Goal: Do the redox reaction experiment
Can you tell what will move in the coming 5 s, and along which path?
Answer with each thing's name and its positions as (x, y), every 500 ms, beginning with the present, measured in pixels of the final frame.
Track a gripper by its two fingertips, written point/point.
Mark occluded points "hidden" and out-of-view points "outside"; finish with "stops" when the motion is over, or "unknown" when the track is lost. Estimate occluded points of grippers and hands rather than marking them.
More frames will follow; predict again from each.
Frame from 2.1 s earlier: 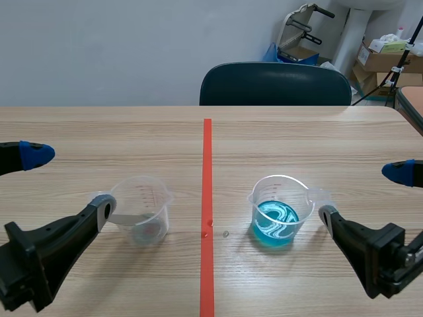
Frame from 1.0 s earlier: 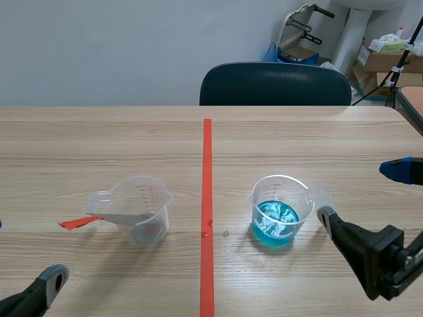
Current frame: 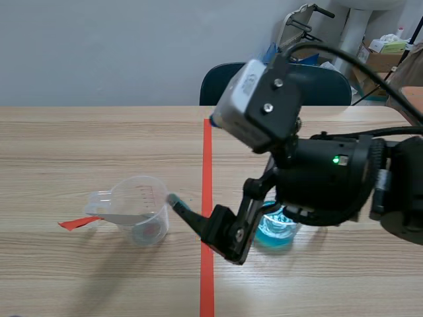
metal plate with red tape tab: (120, 223) (120, 223) (120, 223) hidden hidden (127, 189) (102, 135) (92, 115) (94, 111) stops
robot's right gripper: (176, 189)/(218, 121) (107, 233)/(138, 155) (56, 229)/(93, 150) (76, 201)/(96, 160) (87, 177)/(88, 176) (104, 151)/(105, 150) (64, 61)/(65, 59) (48, 29)/(49, 28) stops

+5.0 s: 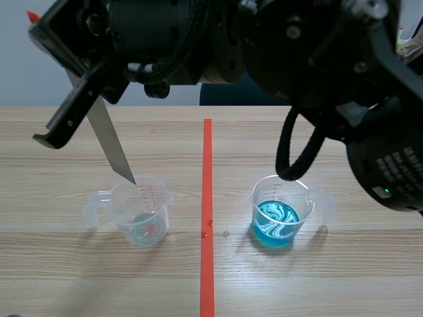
metal plate with red tape tab: (94, 111) (93, 111) (93, 111) (93, 111) (93, 112) (123, 118) (197, 128) (266, 132) (294, 143) stops
robot's right gripper: (48, 29)/(49, 28) (48, 29)/(49, 28) (48, 29)/(49, 28) (48, 29)/(49, 28) (48, 31)/(50, 30) (85, 41)/(87, 40) (180, 54)/(181, 52) (264, 66)/(264, 64) (297, 79)/(298, 78) stops

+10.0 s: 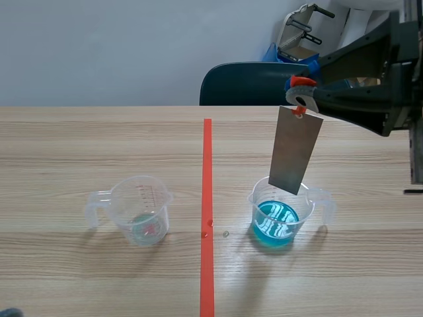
robot's left gripper: outside outside outside outside/(50, 242) (101, 188)/(143, 210) (197, 192)/(197, 192) (230, 184)/(230, 184) (248, 193)/(248, 193) (249, 192)/(249, 192) (226, 215)/(226, 215) (193, 259)/(210, 278)

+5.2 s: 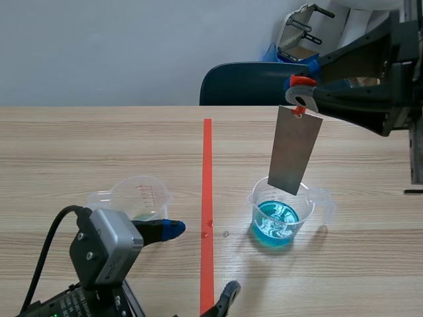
metal plate with red tape tab: (295, 144) (295, 144) (295, 144) (295, 144) (295, 144) (295, 144) (295, 144) (295, 144) (295, 144) (295, 146) (292, 158)
robot's left gripper: (180, 249)/(226, 302) (175, 243)/(222, 294) stops
robot's right gripper: (297, 80)/(297, 78) (297, 80)/(297, 78) (297, 80)/(297, 78) (297, 80)/(297, 78) (297, 80)/(297, 78) (297, 80)/(297, 78) (297, 80)/(297, 78) (297, 80)/(297, 78) (297, 80)/(297, 78) (297, 80)/(297, 78) (279, 127)/(279, 125)

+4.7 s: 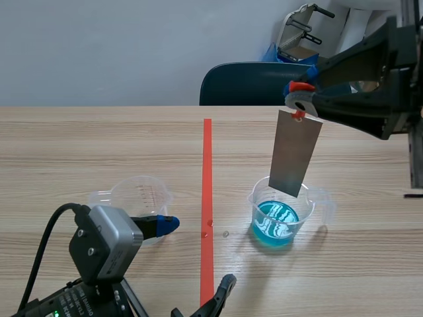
metal plate with red tape tab: (295, 148) (291, 164) (287, 180) (284, 193) stops
robot's right gripper: (295, 87)/(295, 85) (277, 147)/(277, 146) (277, 160)/(277, 158) stops

